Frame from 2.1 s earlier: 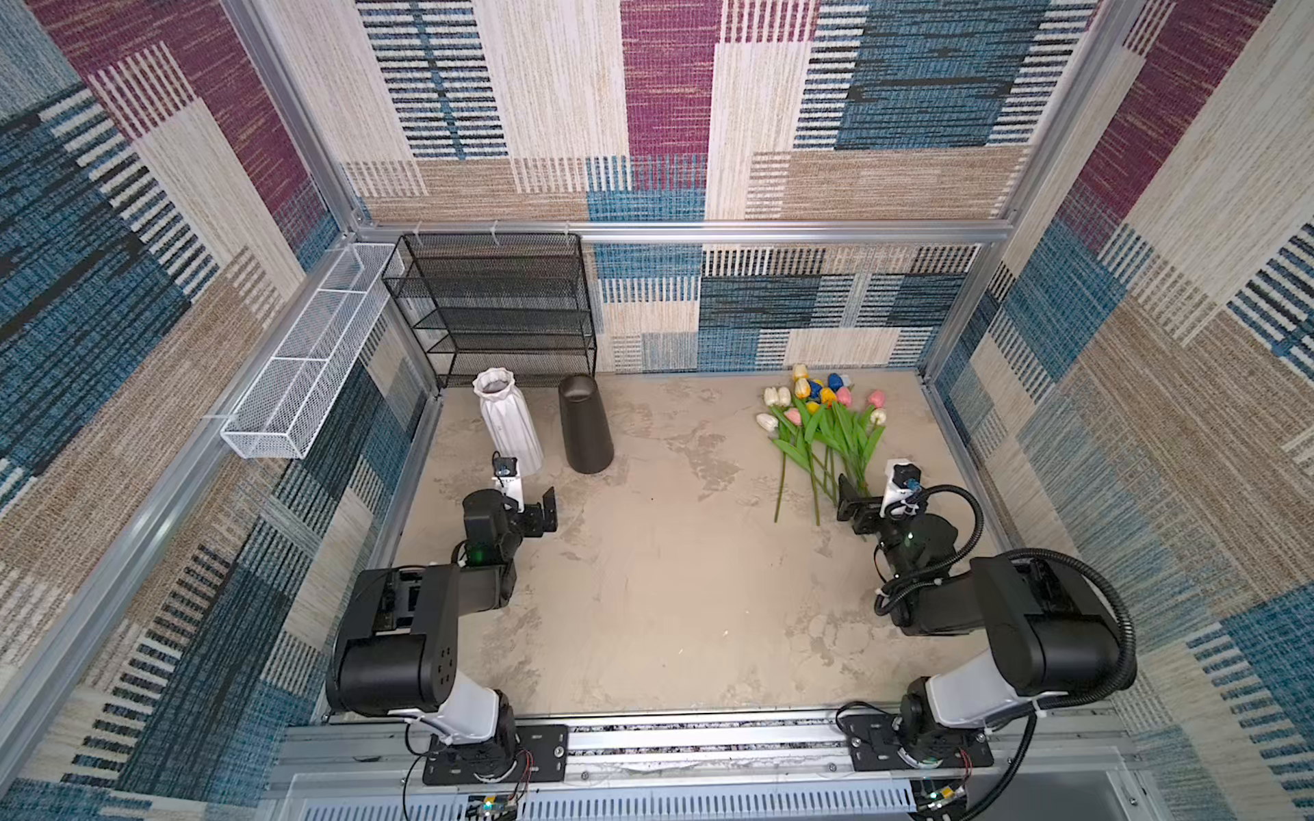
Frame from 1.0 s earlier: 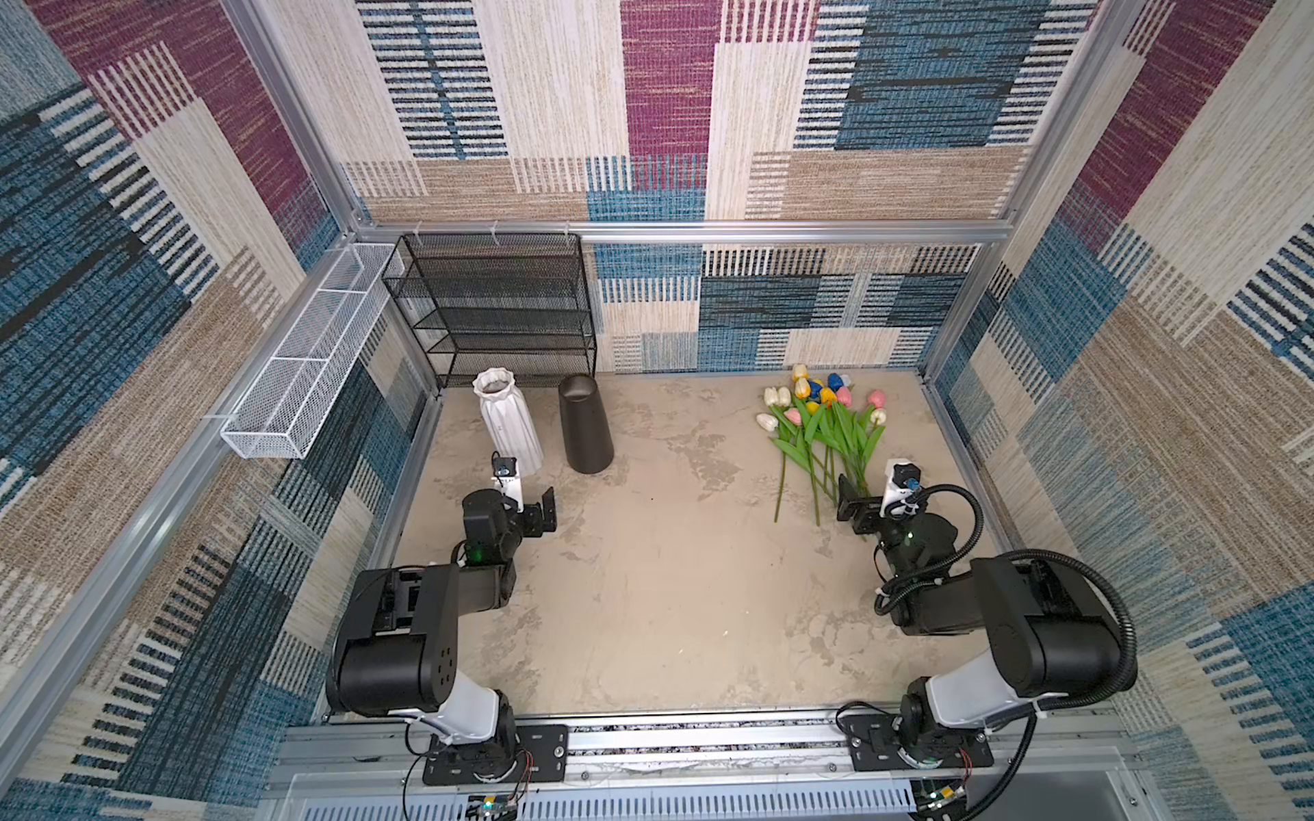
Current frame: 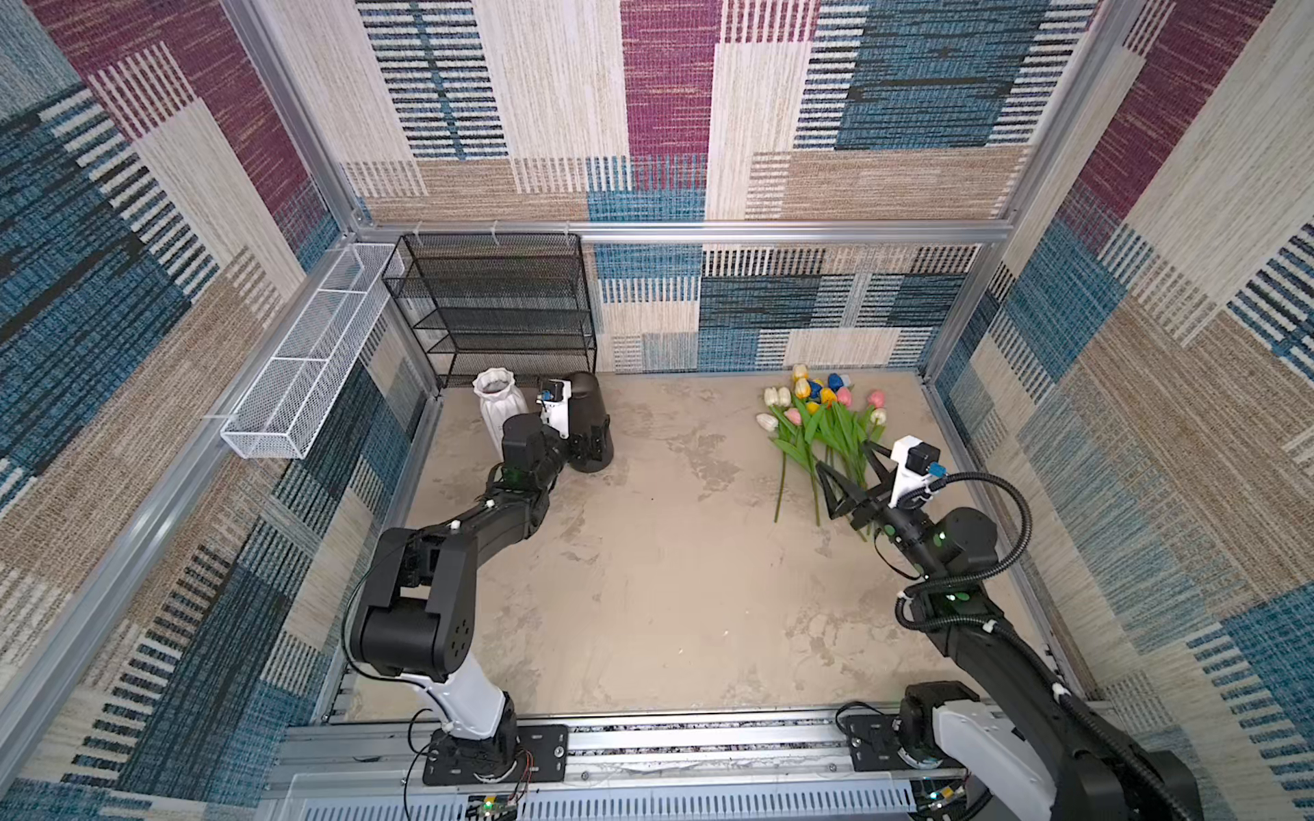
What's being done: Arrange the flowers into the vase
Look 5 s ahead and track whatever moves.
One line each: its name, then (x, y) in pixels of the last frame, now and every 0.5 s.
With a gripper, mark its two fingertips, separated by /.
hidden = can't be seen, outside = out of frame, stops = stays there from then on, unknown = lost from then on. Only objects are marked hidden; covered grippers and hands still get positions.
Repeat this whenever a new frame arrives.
dark tapered vase: (585, 423) (585, 419) (583, 410) (583, 415) (634, 476) (694, 537) (712, 527) stops
robot's left gripper: (562, 412)/(608, 419) (558, 399)/(604, 402) (562, 386)/(602, 387) (564, 390)/(604, 394) (635, 433)/(674, 457) (699, 506)/(733, 542) (709, 488)/(746, 522) (698, 485)/(741, 523) (669, 501)/(714, 539) (637, 500)/(681, 549) (649, 541)/(685, 587)
robot's right gripper: (819, 463)/(861, 443) (838, 479)/(887, 453) (840, 474)/(888, 449) (837, 472)/(884, 447) (834, 456)/(881, 438) (823, 441)/(867, 423) (823, 436)/(868, 415) (831, 428)/(878, 410) (829, 413)/(875, 399) (824, 410)/(845, 413) (812, 453)/(826, 454)

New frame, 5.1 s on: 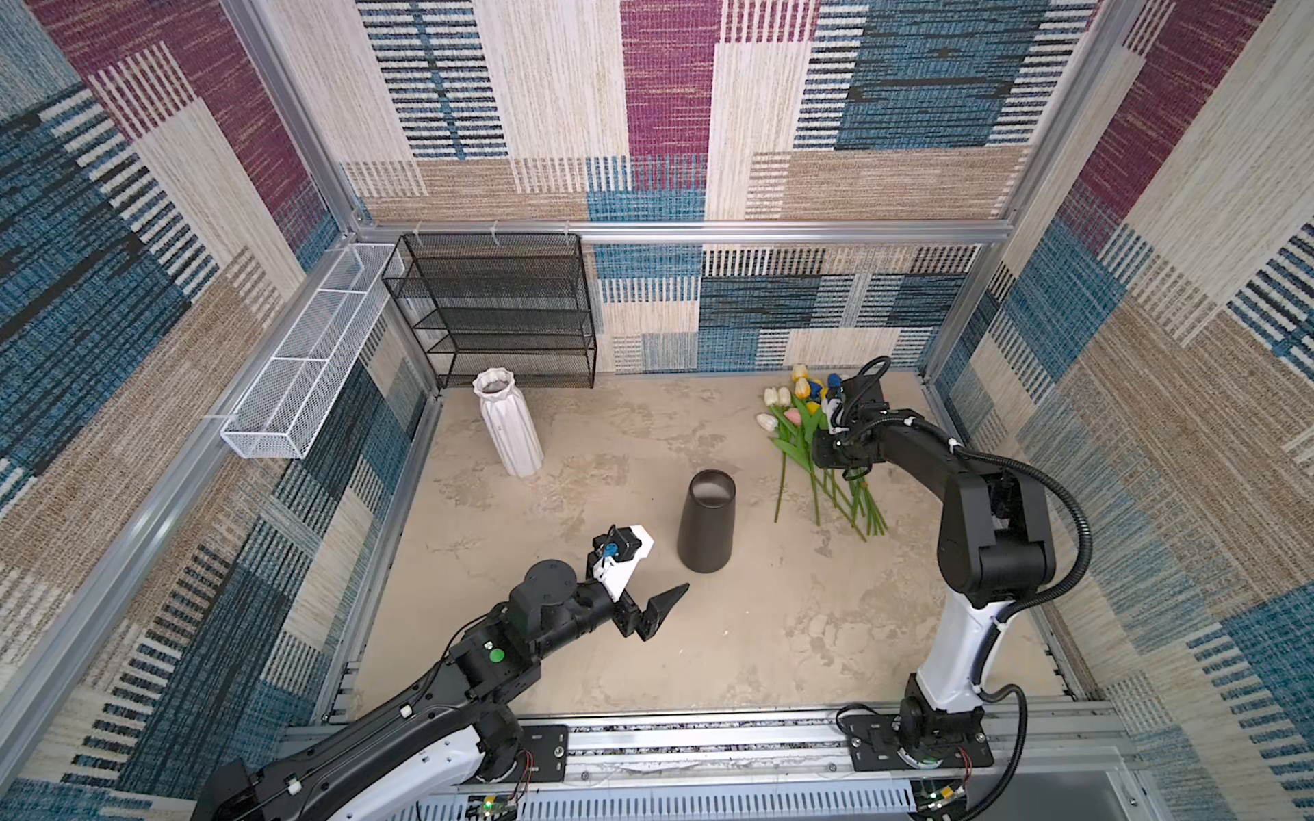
cream yellow tulip: (811, 441) (811, 441) (804, 436) (798, 430) (786, 357) (723, 355) (700, 395) (695, 420) (702, 471) (714, 481) (721, 483)
robot's left gripper: (650, 540)/(687, 586) (651, 542)/(687, 586) (654, 545)/(690, 588) (651, 536)/(689, 579) (640, 526)/(682, 568) (632, 518)/(677, 560) (633, 486)/(683, 530) (639, 456)/(686, 498) (640, 456)/(685, 499) (624, 463)/(673, 509) (614, 495)/(660, 543)
robot's right gripper: (815, 456)/(828, 457) (800, 470)/(815, 470) (803, 480)/(809, 479) (802, 463)/(803, 462) (799, 403)/(800, 403) (723, 417)/(723, 416) (704, 453)/(704, 452) (705, 468)/(706, 467) (709, 481)/(713, 471) (722, 473)/(741, 444) (807, 398)/(833, 392)

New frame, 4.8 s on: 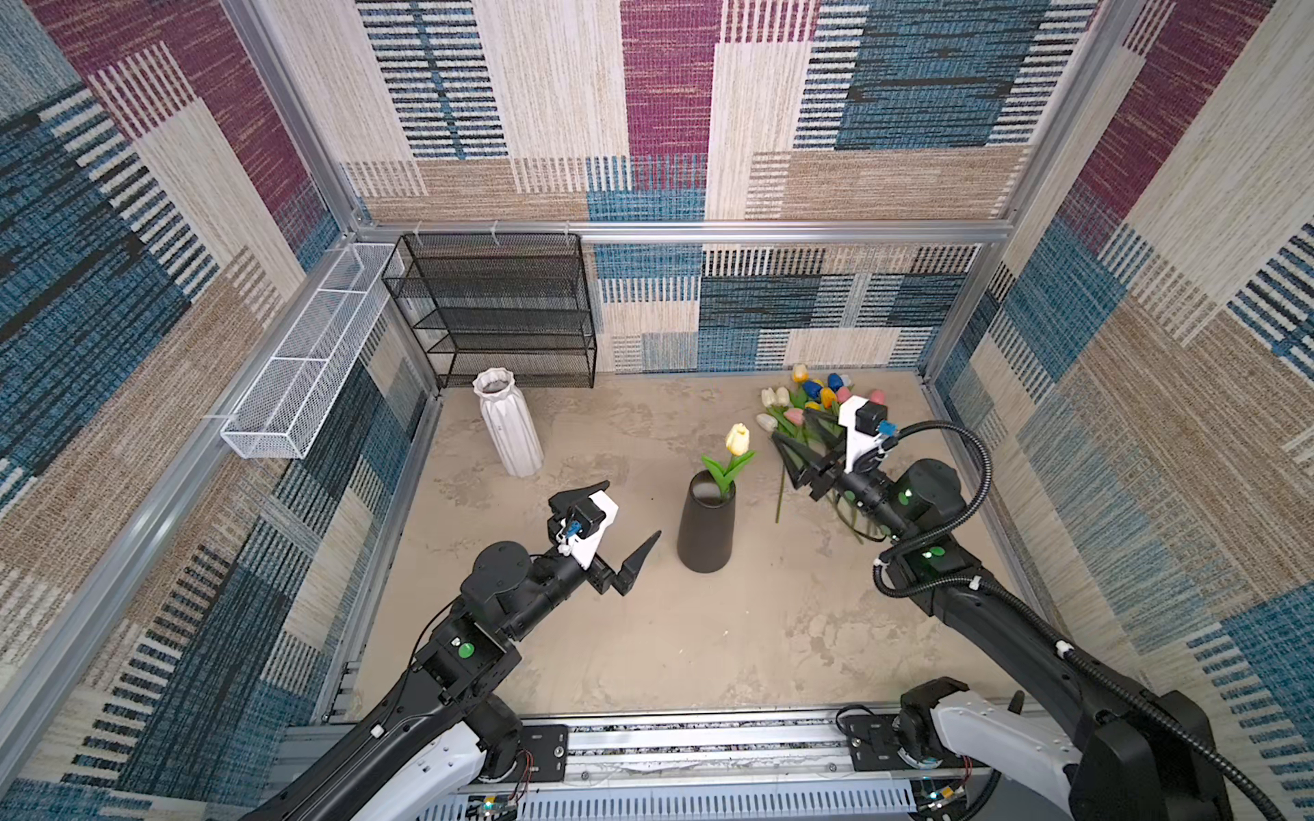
white tulip: (827, 460) (827, 460) (827, 460) (825, 461) (814, 450) (804, 390) (797, 360) (781, 356) (728, 404) (719, 432) (709, 460)
robot's left gripper: (609, 484)/(658, 531) (641, 529)/(679, 576) (644, 538)/(682, 584) (641, 538)/(679, 583) (632, 531)/(673, 575) (634, 513)/(677, 559) (637, 513)/(679, 560) (641, 505)/(683, 552) stops
robot's right gripper: (774, 435)/(803, 413) (811, 431)/(825, 432) (815, 475)/(826, 475) (816, 489)/(821, 489) (816, 472)/(817, 472) (806, 417)/(806, 417) (799, 396)/(799, 396) (780, 409)/(780, 408) (703, 430)/(704, 429) (706, 439)/(706, 438) (703, 465)/(720, 445)

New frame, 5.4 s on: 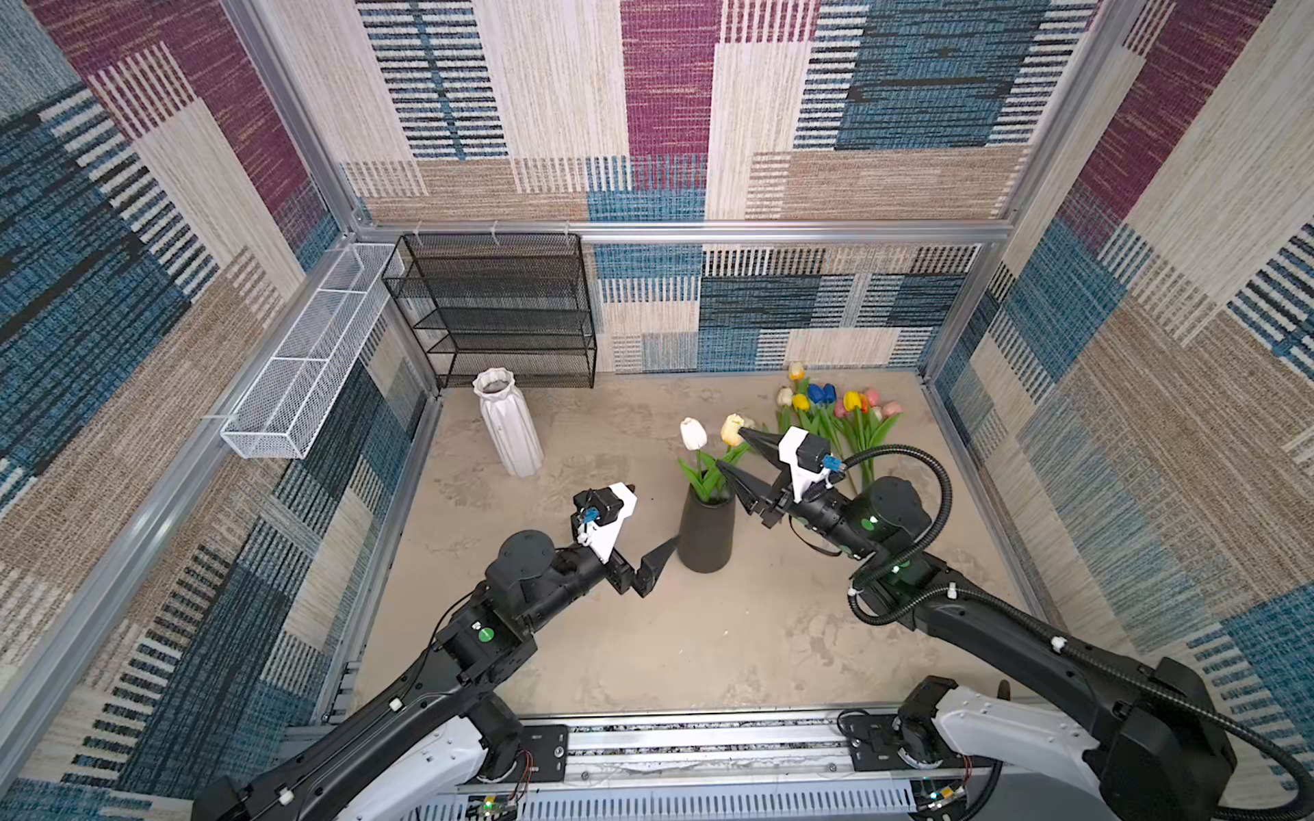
bunch of pink and yellow tulips: (866, 460) (866, 460) (866, 460) (867, 457) (868, 454) (867, 424) (839, 360) (795, 369) (760, 393) (745, 400) (726, 411)
robot's left gripper: (635, 489)/(681, 536) (659, 504)/(695, 552) (677, 529)/(706, 579) (670, 529)/(700, 580) (664, 524)/(697, 574) (655, 511)/(691, 563) (654, 466)/(697, 511) (670, 463)/(700, 491) (664, 462)/(689, 483) (659, 469)/(686, 492) (658, 473)/(684, 496)
robot's right gripper: (717, 461)/(739, 433) (820, 352)/(842, 349) (861, 458)/(881, 462) (866, 487)/(878, 489) (866, 481)/(872, 482) (875, 453)/(880, 454) (843, 380)/(847, 379) (763, 452)/(764, 448) (730, 445)/(732, 441) (720, 443)/(722, 440) (707, 450)/(708, 447)

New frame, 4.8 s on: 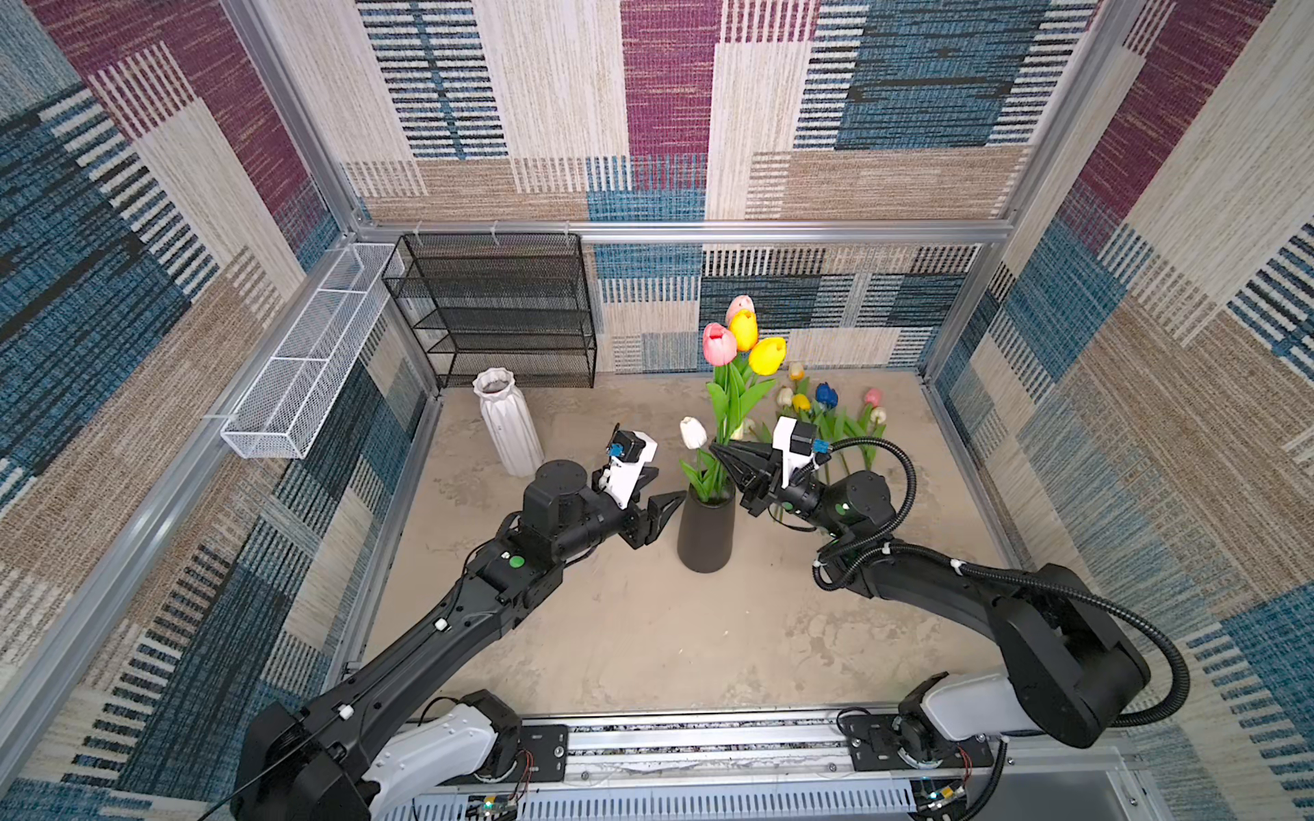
bunch of pink and yellow tulips: (735, 404) (717, 433) (708, 467) (721, 473) stops
robot's left gripper: (658, 472)/(685, 495) (657, 474)/(684, 497) (653, 472)/(683, 497) (618, 495)/(659, 527) (597, 527)/(642, 566) (607, 539)/(649, 577) (614, 545)/(654, 584) (623, 544)/(662, 583) stops
robot's right gripper: (712, 445)/(714, 442) (705, 462)/(707, 458) (705, 474)/(718, 451) (723, 488)/(747, 451) (747, 484)/(780, 447) (823, 402)/(847, 402) (808, 444)/(817, 446) (796, 475)/(811, 472) (790, 480)/(804, 474) (789, 466)/(792, 464) (786, 476)/(800, 470)

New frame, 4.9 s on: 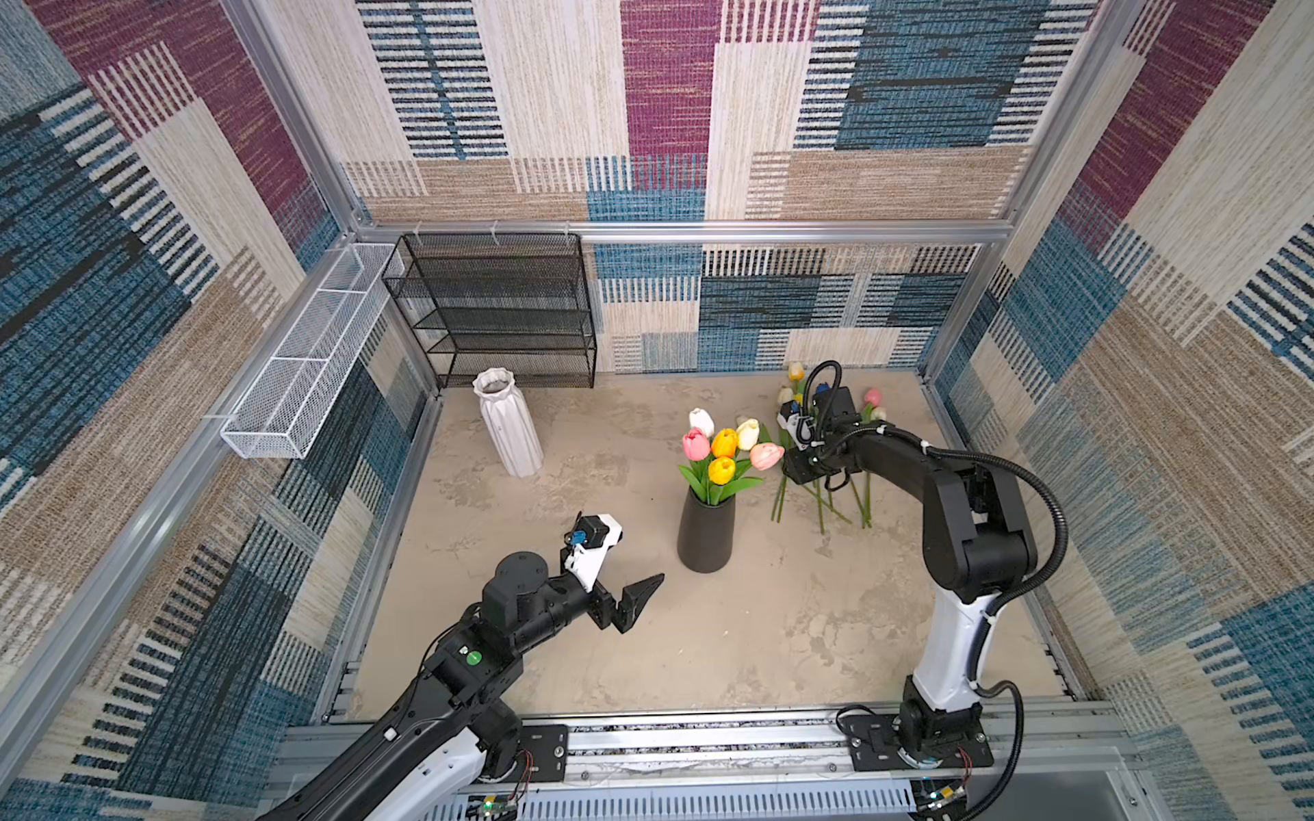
ivory tulip: (788, 464) (788, 462) (787, 432) (811, 373) (830, 369) (790, 395) (759, 413) (759, 407) (750, 417) (736, 442) (727, 497)
robot's left gripper: (622, 536)/(662, 577) (620, 535)/(661, 576) (613, 533)/(655, 572) (618, 499)/(663, 543) (634, 493)/(676, 539) (633, 501)/(674, 545) stops
robot's right gripper: (784, 470)/(798, 464) (790, 478)/(795, 476) (782, 461)/(783, 461) (785, 397)/(785, 396) (793, 427)/(794, 426) (762, 430)/(762, 429) (742, 441)/(743, 440) (742, 433)/(742, 432) (737, 443)/(738, 442) (728, 465)/(730, 462) (725, 466)/(743, 439)

